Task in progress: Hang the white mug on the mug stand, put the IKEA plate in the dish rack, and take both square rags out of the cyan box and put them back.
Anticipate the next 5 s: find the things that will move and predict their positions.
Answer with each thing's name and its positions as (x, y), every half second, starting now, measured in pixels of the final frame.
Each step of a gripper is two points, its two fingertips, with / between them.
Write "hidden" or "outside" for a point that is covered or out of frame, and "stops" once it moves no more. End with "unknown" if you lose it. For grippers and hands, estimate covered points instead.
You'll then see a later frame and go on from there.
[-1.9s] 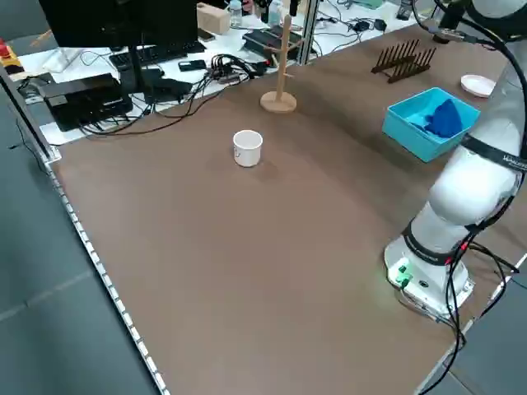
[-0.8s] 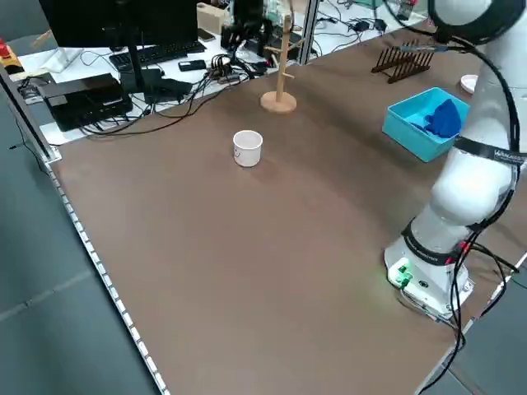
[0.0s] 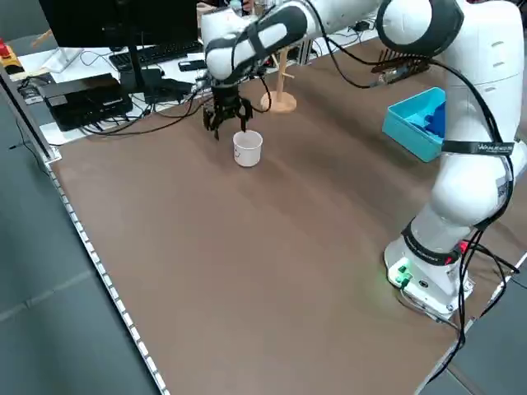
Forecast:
white mug: (247, 148) (247, 148) (245, 145) (248, 123) (259, 78) (261, 70) (263, 62) (269, 63) (274, 64) stops
left gripper: (217, 140)/(245, 132) (224, 152)/(243, 143) (229, 151)/(238, 144) (235, 127)/(239, 123) (246, 83)/(250, 80) (250, 74)/(253, 71) (253, 65)/(256, 63) (258, 67)/(262, 64) (264, 68)/(267, 65) (269, 62)/(276, 59) (272, 46)/(289, 42)

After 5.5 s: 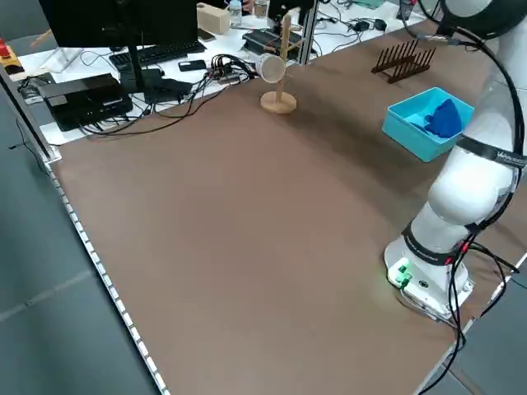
pale pink plate: hidden hidden (447, 23) hidden hidden hidden hidden hidden hidden (431, 47) (431, 47)
blue rag with grey edge: (420, 132) (420, 132) (420, 132) (420, 132) (420, 132) (420, 129) (419, 125) (416, 117) (402, 96) (375, 93) (328, 115)
left gripper: (275, 29)/(301, 25) (328, 43)/(355, 40) (380, 58)/(409, 56) (390, 84)/(414, 84) (400, 111)/(420, 112) (405, 119)/(420, 120) (408, 114)/(417, 115) (409, 106)/(413, 106) (397, 82)/(402, 83) (371, 76)/(375, 77) (321, 98)/(326, 98)

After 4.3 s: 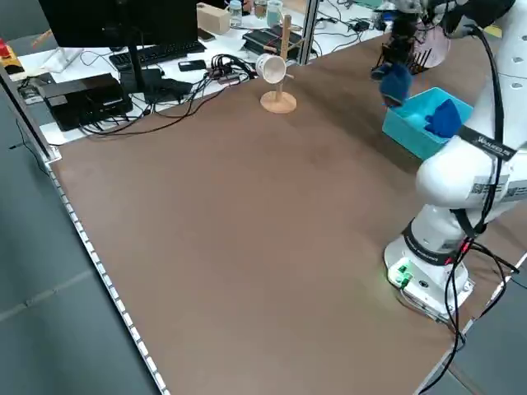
blue rag with grey edge: (394, 84) (347, 106) (306, 130) (286, 161) (264, 176) (243, 190) (239, 186) (263, 156) (245, 170) (226, 184) (216, 191)
left gripper: (390, 67)/(395, 68) (341, 89)/(346, 90) (298, 113)/(303, 113) (279, 145)/(284, 146) (258, 158)/(263, 158) (236, 171)/(241, 170) (232, 169)/(237, 168) (254, 145)/(259, 145) (237, 157)/(242, 157) (220, 169)/(225, 168) (211, 175)/(216, 175)

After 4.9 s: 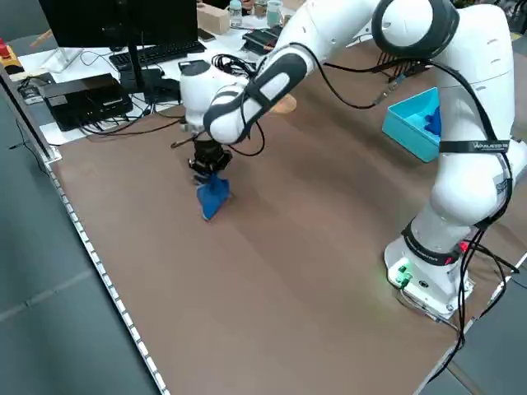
blue rag with grey edge: (212, 195) (234, 176) (264, 153) (307, 124) (350, 95) (385, 89) (419, 89) (416, 109) (413, 128) stops
dark blue rag: (444, 119) (444, 119) (444, 119) (444, 119) (444, 119) (445, 119) (445, 118) (455, 94) (464, 70) (468, 72) (473, 75)
left gripper: (207, 179)/(212, 178) (227, 162)/(232, 162) (256, 140)/(261, 140) (300, 108)/(304, 108) (343, 76)/(348, 77) (379, 70)/(384, 71) (413, 71)/(417, 72) (409, 84)/(418, 81) (406, 97)/(418, 91) outside outside
right gripper: outside outside outside outside (445, 98)/(460, 100) (447, 100)/(457, 102) (448, 104)/(452, 105) (455, 76)/(459, 77) (461, 49)/(465, 49) (468, 53)/(473, 54) (476, 57)/(480, 58)

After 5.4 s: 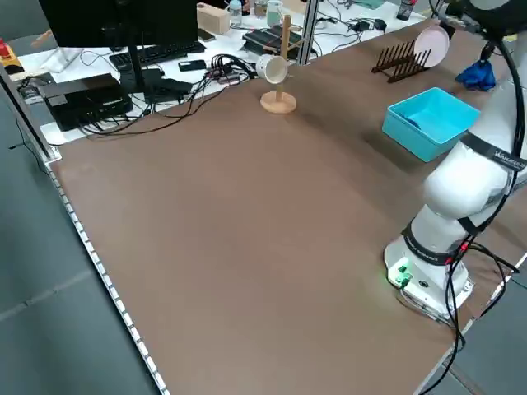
dark blue rag: (477, 77) (470, 80) (464, 83) (471, 66) (481, 44) (472, 60) (463, 77) (454, 96) (444, 114) (441, 122) (441, 122)
right gripper: (482, 61)/(486, 62) (469, 67)/(473, 68) (457, 73)/(461, 74) (467, 53)/(471, 54) (482, 26)/(486, 27) (475, 39)/(479, 39) (470, 46)/(474, 47) outside outside outside outside

